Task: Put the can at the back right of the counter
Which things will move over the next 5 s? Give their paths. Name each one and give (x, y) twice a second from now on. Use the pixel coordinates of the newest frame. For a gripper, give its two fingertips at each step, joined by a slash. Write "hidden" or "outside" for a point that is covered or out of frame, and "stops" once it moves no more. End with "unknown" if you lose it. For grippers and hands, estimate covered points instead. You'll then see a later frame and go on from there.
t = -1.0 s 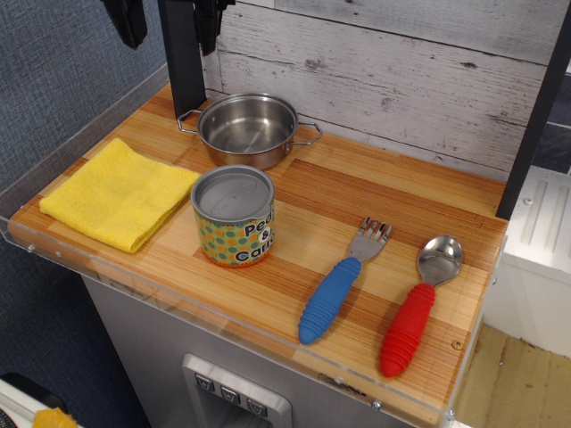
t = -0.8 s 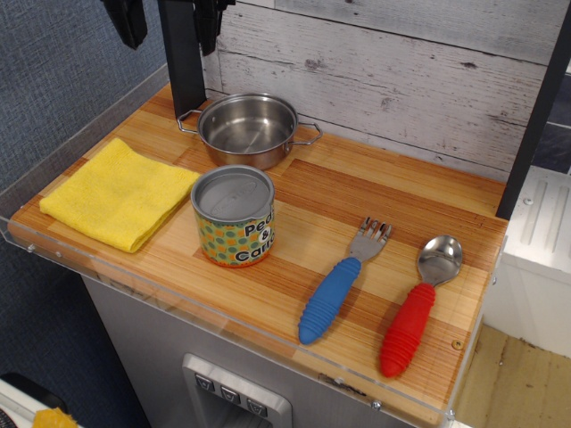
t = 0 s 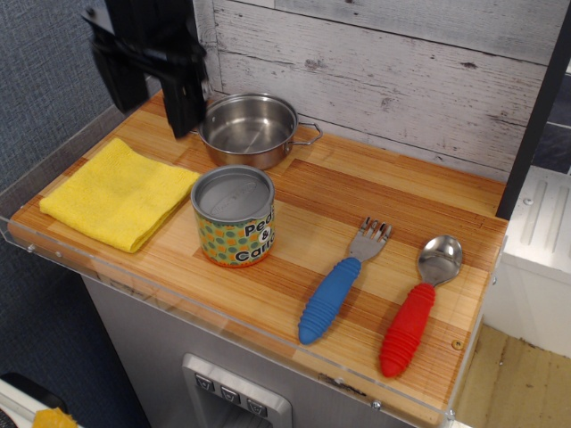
peas and carrots can: (235, 216) (235, 216) (235, 216) (236, 214) (250, 202) (290, 191) (329, 180) (352, 167) (369, 156) (375, 156) (377, 156)
black robot gripper: (132, 109)/(185, 134) (157, 158)/(191, 199) (166, 189)/(192, 233) (167, 196)/(196, 238) (191, 184)/(224, 223) (233, 178)/(264, 217) (275, 162)/(305, 202) (298, 151)/(329, 188) (318, 137)/(351, 173) (301, 118)/(346, 151) (219, 100)/(285, 114)

